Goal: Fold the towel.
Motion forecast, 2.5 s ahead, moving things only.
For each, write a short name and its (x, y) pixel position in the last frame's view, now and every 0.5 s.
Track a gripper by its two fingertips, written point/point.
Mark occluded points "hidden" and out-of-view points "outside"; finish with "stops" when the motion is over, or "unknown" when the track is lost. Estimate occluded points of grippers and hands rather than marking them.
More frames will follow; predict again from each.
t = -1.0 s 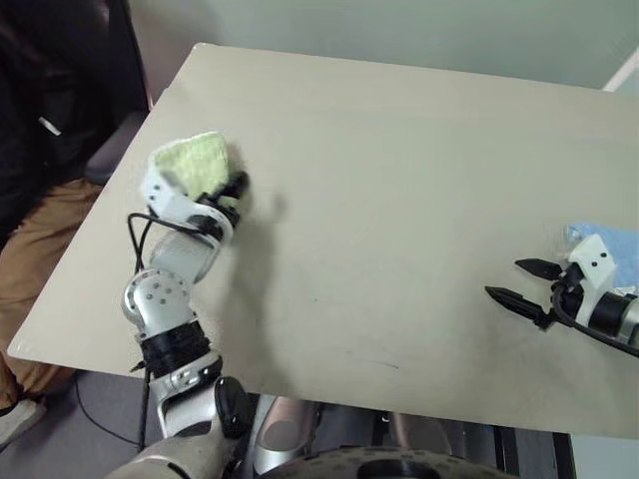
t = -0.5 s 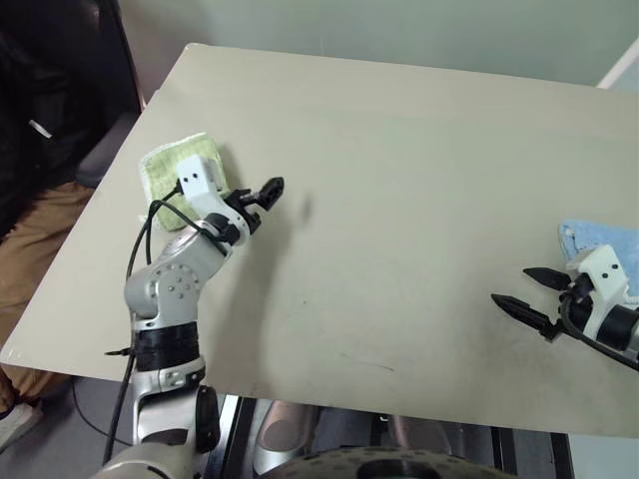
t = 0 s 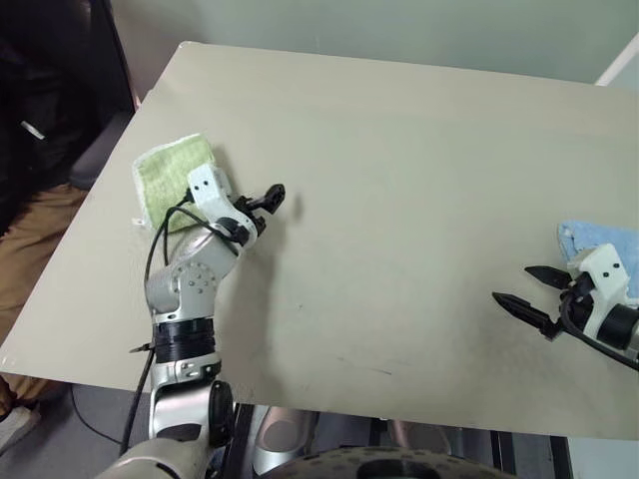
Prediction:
green towel: (177, 181) (167, 183) (158, 186) stops
left gripper: (218, 175)/(283, 186) (196, 182)/(251, 193) (181, 188)/(225, 201) (231, 187)/(271, 209) (291, 181)/(323, 211) (323, 187)/(346, 226)
right gripper: (524, 267)/(492, 292) (521, 264)/(489, 289) (519, 260)/(487, 285) (514, 260)/(483, 286) (511, 258)/(480, 284) (507, 251)/(474, 278)

